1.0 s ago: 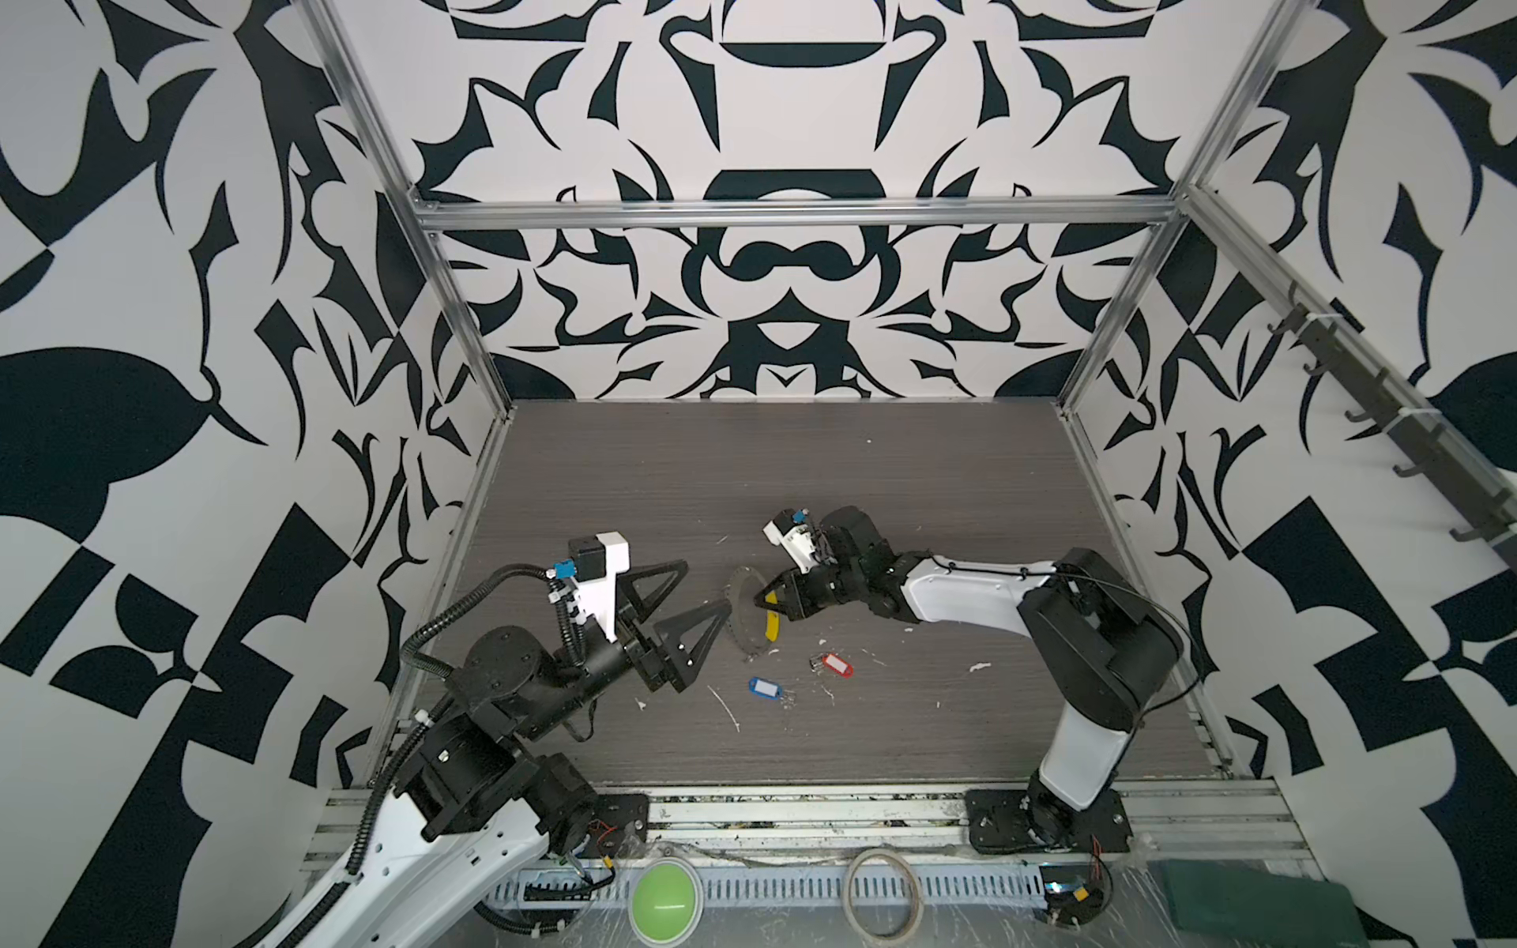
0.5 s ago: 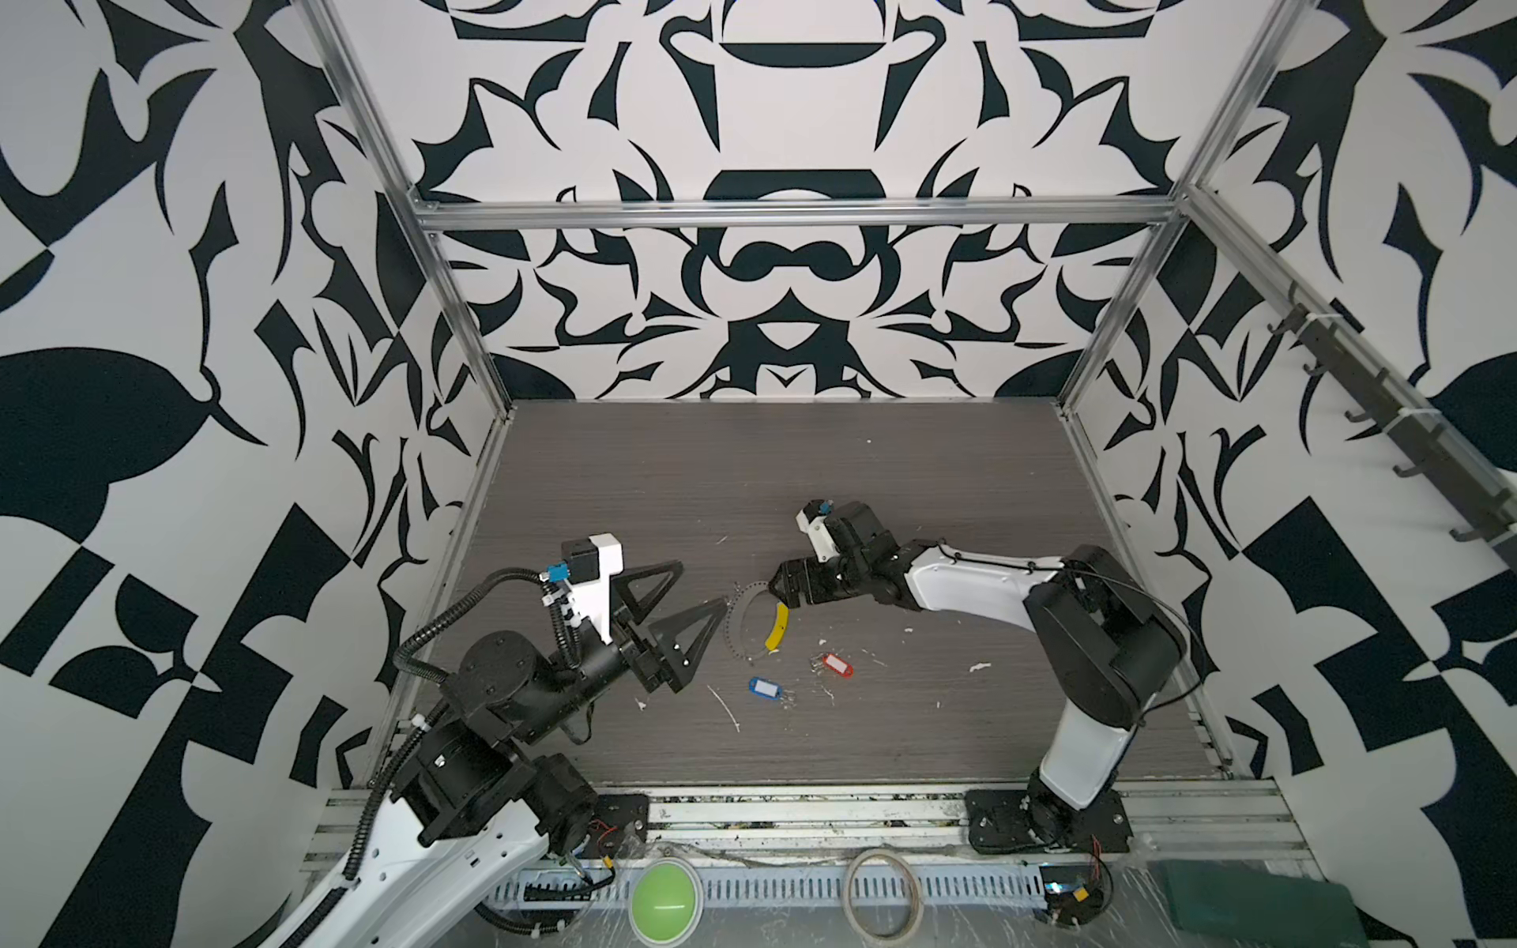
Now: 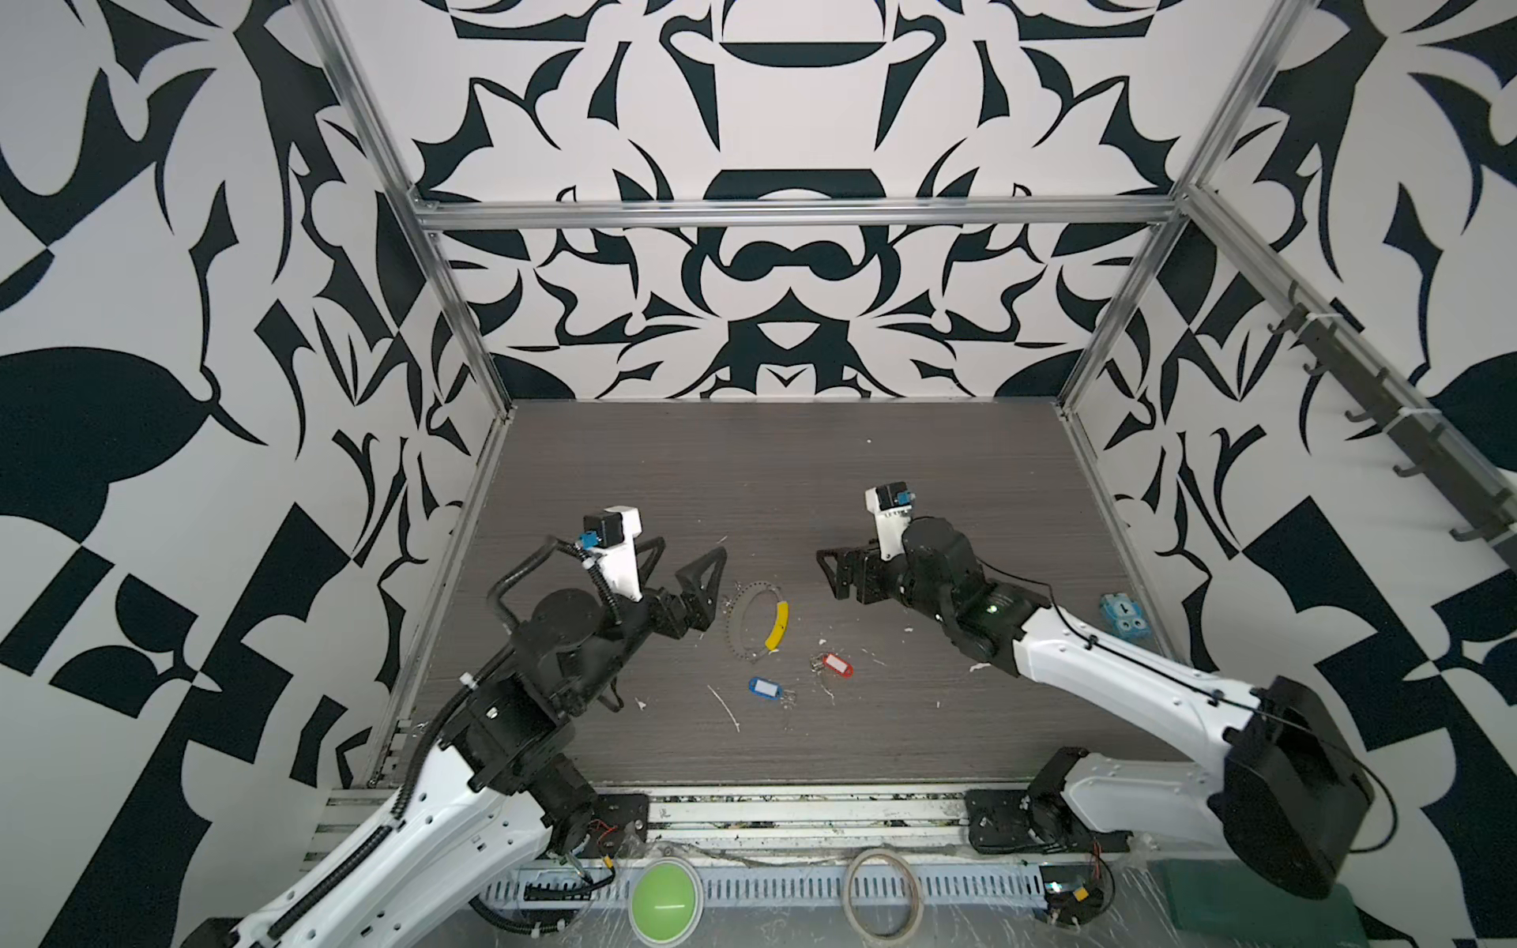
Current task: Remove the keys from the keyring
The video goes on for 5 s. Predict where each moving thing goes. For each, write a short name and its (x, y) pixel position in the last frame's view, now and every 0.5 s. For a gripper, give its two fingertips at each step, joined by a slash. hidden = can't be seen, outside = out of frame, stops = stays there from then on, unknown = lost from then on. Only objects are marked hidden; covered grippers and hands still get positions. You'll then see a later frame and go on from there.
robot's left gripper: (664, 541)/(723, 551) (585, 504)/(651, 490) (528, 540)/(589, 521) stops
robot's right gripper: (820, 555)/(869, 545) (848, 559)/(901, 552) (869, 549)/(926, 549) (882, 543)/(942, 543) (926, 522)/(992, 521) (975, 549)/(1037, 555) (970, 547)/(1030, 553) (970, 546)/(1031, 552) (970, 546)/(1031, 552) (972, 541)/(1034, 547) (969, 554)/(1030, 559)

